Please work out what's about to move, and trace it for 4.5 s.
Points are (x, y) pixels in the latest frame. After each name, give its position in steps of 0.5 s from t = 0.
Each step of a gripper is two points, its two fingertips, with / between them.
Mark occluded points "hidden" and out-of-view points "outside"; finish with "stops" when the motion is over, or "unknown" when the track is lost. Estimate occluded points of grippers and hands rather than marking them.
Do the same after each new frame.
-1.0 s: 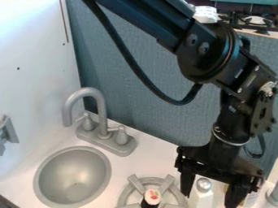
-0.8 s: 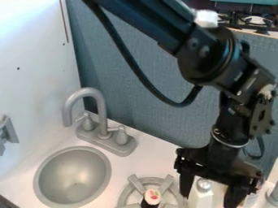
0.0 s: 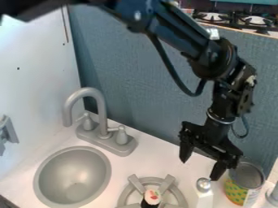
black robot gripper: (183, 162)/(213, 180) (183, 167)/(209, 188) (179, 173)/(200, 195) (182, 181)/(202, 203) (190, 190)/(205, 206) (197, 187)/(216, 205) outside outside outside outside

